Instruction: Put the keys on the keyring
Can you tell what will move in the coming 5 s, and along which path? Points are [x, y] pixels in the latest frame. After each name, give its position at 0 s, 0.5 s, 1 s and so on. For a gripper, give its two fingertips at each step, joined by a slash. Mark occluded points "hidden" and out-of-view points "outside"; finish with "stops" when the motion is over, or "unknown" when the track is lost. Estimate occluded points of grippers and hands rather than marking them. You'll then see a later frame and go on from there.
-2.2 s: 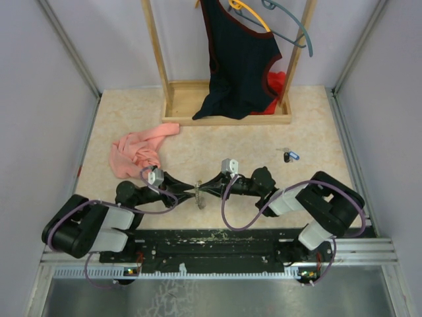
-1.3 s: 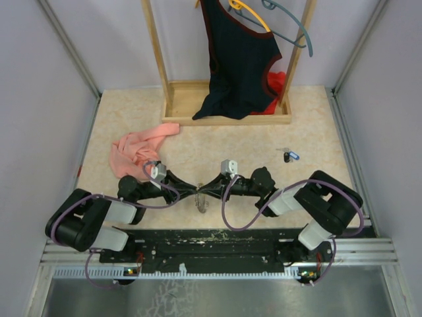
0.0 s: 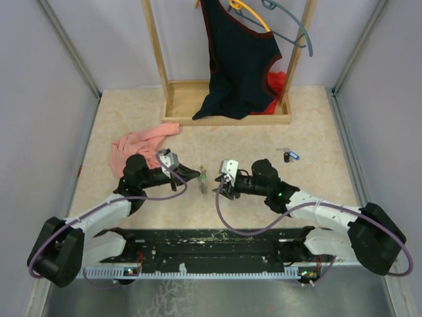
large metal keyring with green tag: [202, 180] [210, 183] [212, 186] stops
robot's left gripper: [200, 174]/[200, 174] [209, 176]/[209, 176] [209, 176]/[209, 176] [209, 177]/[209, 177] [211, 179]/[211, 179] [211, 180]/[211, 180] [212, 180]/[212, 181] [210, 179]/[211, 183] [210, 180]/[210, 182] stops
robot's right gripper: [212, 189]/[215, 180] [217, 181]/[220, 172] [216, 183]/[219, 173] [216, 183]/[218, 175] [215, 181]/[216, 176] [214, 180]/[215, 177] [214, 178]/[214, 178] [213, 179]/[213, 178] [213, 179]/[213, 178] [213, 178]/[213, 178] [218, 177]/[221, 170]

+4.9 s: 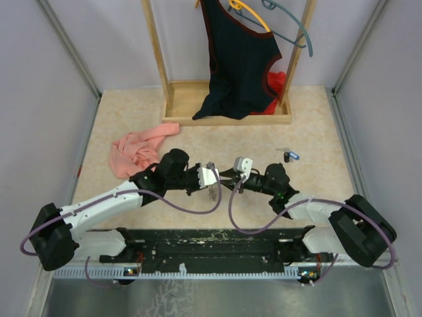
key with black tag: [286, 157] hidden hidden hidden [286, 157] hidden hidden [280, 159] [259, 168] [245, 176] [245, 176]
robot's right gripper: [216, 179]/[217, 173] [241, 162]/[253, 157] [281, 152]/[290, 153] [285, 156]/[292, 157] [281, 155]/[285, 155] [269, 167]/[276, 167] [281, 153]/[291, 154] [283, 155]/[287, 156] [256, 166]/[259, 167] [241, 167]/[249, 167] [238, 176]/[245, 172]

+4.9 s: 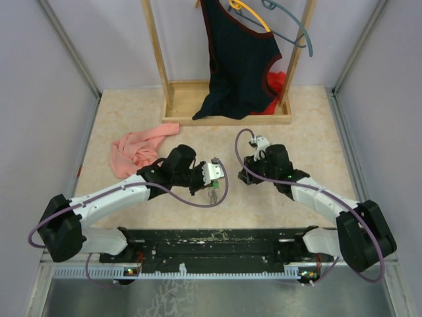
robot's right gripper: [239, 176]/[246, 172] [234, 180]/[237, 175] [225, 188]/[226, 182] [219, 188]/[220, 183] [218, 185]/[218, 183] [217, 185]/[217, 184] [216, 183]/[216, 182] [218, 185]/[218, 184] stops

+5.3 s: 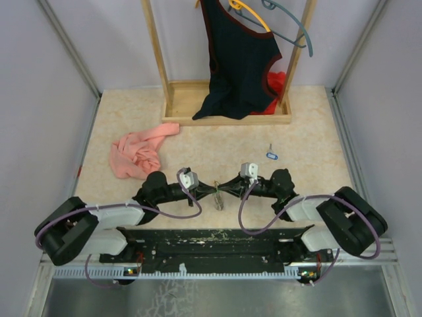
large metal keyring with green tag: [218, 195] [215, 192] [212, 190] stops
robot's left gripper: [216, 189]/[216, 189] [212, 185]/[212, 185] [208, 181]/[208, 181] [206, 180]/[206, 180] stops
robot's right gripper: [218, 187]/[218, 186] [225, 173]/[232, 165] [246, 174]/[256, 170] [246, 181]/[252, 174] [249, 183]/[252, 177] [247, 180]/[248, 177] [244, 179]/[245, 179] [237, 182]/[237, 182] [238, 181]/[241, 179] stops

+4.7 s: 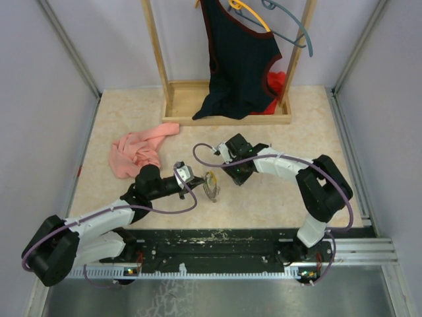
key with black tag: hidden [240, 180] [239, 181] [237, 180] [230, 173] [224, 174] [220, 179] [219, 184] stops
robot's right gripper: [236, 183]/[241, 178] [236, 181]/[239, 178] [238, 183]/[239, 182] [237, 179]/[237, 179] [230, 171]/[230, 171] [223, 167]/[223, 166] [220, 176]/[220, 175] [219, 181]/[219, 180] [216, 184]/[216, 183] [216, 181]/[216, 181] [216, 184]/[216, 184]

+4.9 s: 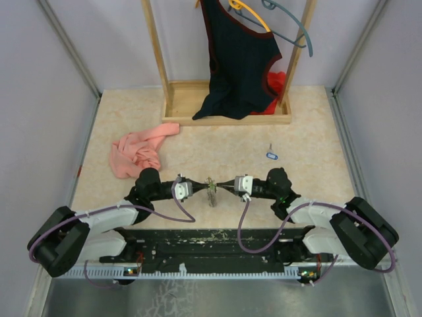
large metal keyring with green tag: [211, 192] [211, 192] [211, 192] [211, 192] [211, 192] [212, 193] [212, 193] [212, 192] [208, 188] [204, 185] [202, 184]
key with black tag: [216, 186] [216, 186] [216, 186] [215, 186] [215, 187] [214, 188] [216, 189] [217, 190] [229, 184] hidden hidden
robot's left gripper: [209, 186]/[209, 186] [209, 186]/[209, 186] [209, 186]/[209, 186] [210, 187]/[210, 187] [210, 187]/[210, 187] [210, 189]/[210, 189] [209, 189]/[209, 189] [209, 187]/[209, 187] [204, 180]/[204, 180] [200, 178]/[200, 178] [200, 178]/[200, 178]
robot's right gripper: [216, 184]/[216, 184] [216, 185]/[216, 184] [215, 184]/[215, 184] [215, 185]/[215, 184] [214, 186]/[214, 186] [212, 186]/[212, 186] [213, 187]/[213, 187] [218, 187]/[218, 187] [229, 181]/[230, 181] [236, 180]/[236, 179] [234, 172]/[235, 172]

